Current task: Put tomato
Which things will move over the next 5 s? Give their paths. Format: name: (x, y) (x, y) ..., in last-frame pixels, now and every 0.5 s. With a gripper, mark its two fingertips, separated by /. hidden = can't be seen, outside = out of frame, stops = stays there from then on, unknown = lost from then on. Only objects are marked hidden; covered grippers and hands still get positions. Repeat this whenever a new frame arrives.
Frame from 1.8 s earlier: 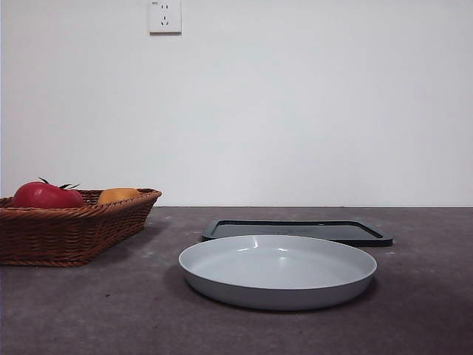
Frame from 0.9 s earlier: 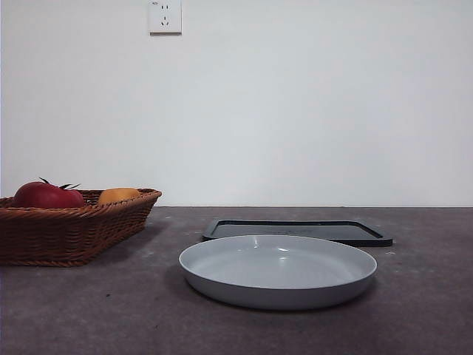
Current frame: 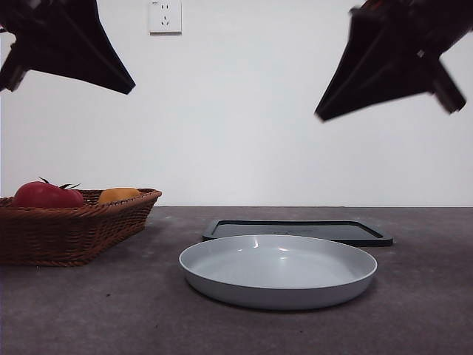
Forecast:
red tomato: (47, 209) (47, 209) (47, 209) (47, 209) (47, 209) (42, 210) (45, 199) (106, 161) (218, 146) (271, 206) (268, 232)
left gripper: (128, 93)/(135, 86) (106, 116)/(144, 77) (71, 129)/(136, 76) (5, 125)/(79, 112) (22, 183)/(89, 178) (13, 207)/(81, 203) (21, 198)/(82, 199) (85, 166)/(145, 160) (195, 151)/(262, 145) (247, 205)/(317, 213) (247, 230)/(313, 243)
right gripper: (316, 113)/(321, 121) (300, 109)/(343, 146) (289, 97)/(363, 155) (296, 57)/(369, 109) (294, 38)/(365, 93) (294, 38)/(366, 94) (296, 40)/(369, 96) (347, 29)/(420, 82) (400, 16)/(472, 67) outside outside

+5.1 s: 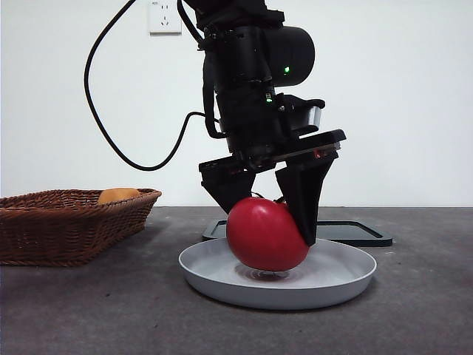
red tomato: (268, 234) (266, 239) (266, 243) (267, 243) (277, 243) (271, 222) (282, 181) (290, 194) (293, 210) stops
left gripper: (246, 231)/(312, 245) (232, 141)/(298, 129) (200, 54)/(266, 24) (91, 53)/(157, 4) (30, 44)/(95, 1) (23, 38)/(87, 0) (49, 31)/(112, 0) (55, 29)/(118, 0) (55, 29)/(118, 0) (55, 29)/(118, 0) (68, 85)/(139, 40)
right gripper: outside outside (335, 55)/(417, 98) (262, 145)/(341, 174) (236, 222)/(317, 228) (232, 221)/(304, 222) (257, 181)/(307, 184) (272, 172)/(322, 174) (303, 165)/(359, 160) (396, 173)/(437, 154) (442, 96)/(472, 99)

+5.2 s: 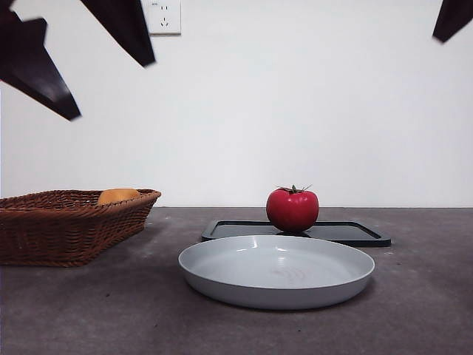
left gripper: (76, 118)/(151, 64) (165, 61)/(217, 19) (183, 47)/(194, 36) outside outside outside outside outside outside outside outside
right gripper: (438, 41)/(472, 59) (472, 4)/(472, 15) outside outside outside outside outside outside outside outside outside

